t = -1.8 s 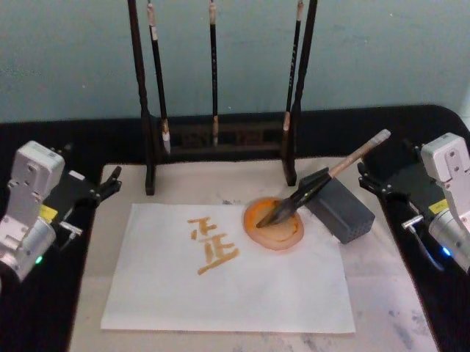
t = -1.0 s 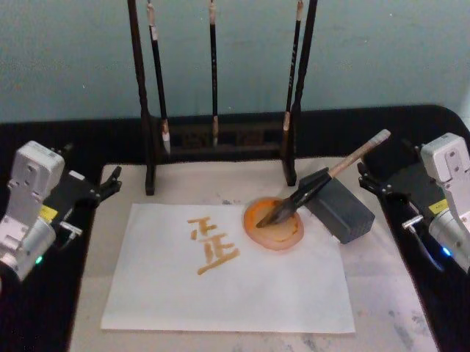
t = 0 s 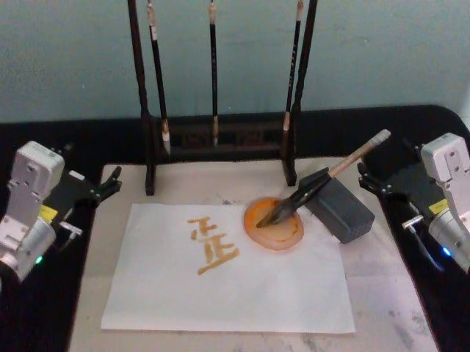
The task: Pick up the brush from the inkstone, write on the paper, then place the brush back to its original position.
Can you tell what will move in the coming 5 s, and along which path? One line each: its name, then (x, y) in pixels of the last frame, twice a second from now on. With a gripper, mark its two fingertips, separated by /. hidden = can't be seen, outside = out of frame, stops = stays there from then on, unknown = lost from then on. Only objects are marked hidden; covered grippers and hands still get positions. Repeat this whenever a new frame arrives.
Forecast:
robot's right gripper: (360, 163)/(402, 139) (360, 163)/(402, 139) (360, 163)/(402, 139) (360, 163)/(402, 139) (360, 163)/(402, 139) (357, 161)/(399, 144) (358, 149)/(393, 151) (358, 145)/(385, 160) (349, 142)/(373, 161) (344, 135)/(365, 155) (338, 141)/(359, 161)

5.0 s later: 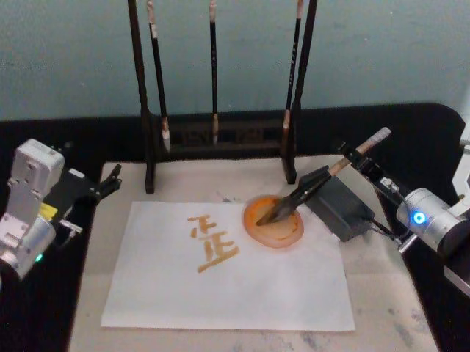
large calligraphy brush with wooden handle: (322, 180) (322, 180) (322, 180) (322, 180) (322, 177) (318, 159) (314, 141) (297, 132) (260, 137) (232, 149) (214, 163)
robot's right gripper: (338, 141)/(359, 161) (337, 142)/(358, 161) (340, 144)/(355, 157) (346, 150)/(351, 154) (347, 150)/(351, 154) (346, 137)/(350, 141) (339, 107)/(343, 109) (310, 88)/(315, 87) (264, 99)/(270, 95) (231, 115)/(236, 110) (210, 129)/(216, 125)

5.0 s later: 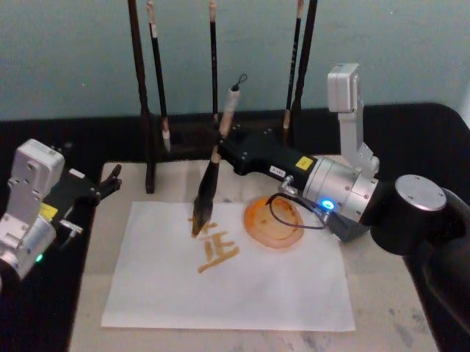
large calligraphy brush with wooden handle: (214, 163) (206, 166) (203, 176) (205, 178) (210, 177) (216, 175) (223, 173) (230, 169) (238, 166) (253, 142) (288, 128)
robot's right gripper: (210, 129)/(216, 125) (202, 133)/(208, 128) (198, 140)/(203, 135) (199, 144)/(204, 139) (201, 143)/(207, 138) (208, 142)/(214, 137) (216, 140)/(221, 135) (224, 137)/(230, 132) (233, 134)/(239, 129) (247, 114)/(253, 110) (296, 79)/(302, 77)

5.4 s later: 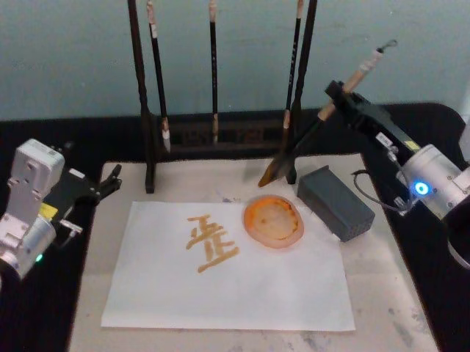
large calligraphy brush with wooden handle: (319, 120) (330, 140) (326, 158) (323, 165) (321, 170) (320, 172) (318, 172) (317, 172) (317, 173) (318, 175) (318, 177)
robot's right gripper: (333, 83)/(338, 83) (349, 105)/(353, 107) (346, 122)/(350, 125) (345, 130)/(348, 133) (342, 136)/(345, 139) (341, 139)/(345, 142) (340, 139)/(343, 143) (339, 140)/(342, 144) (338, 138)/(343, 144) (333, 134)/(346, 147) (331, 132)/(348, 150)

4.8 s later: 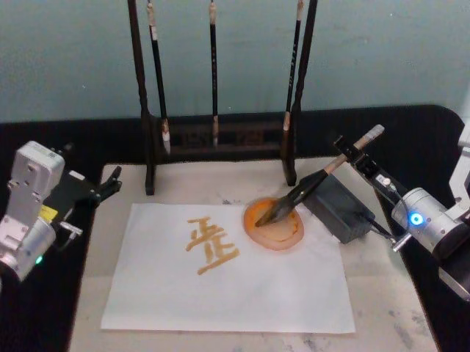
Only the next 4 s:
robot's right gripper: (331, 132)/(348, 150) (331, 132)/(348, 150) (336, 136)/(353, 155) (350, 148)/(370, 165) (333, 143)/(366, 147) (321, 151)/(363, 143) (318, 156)/(361, 145) stops

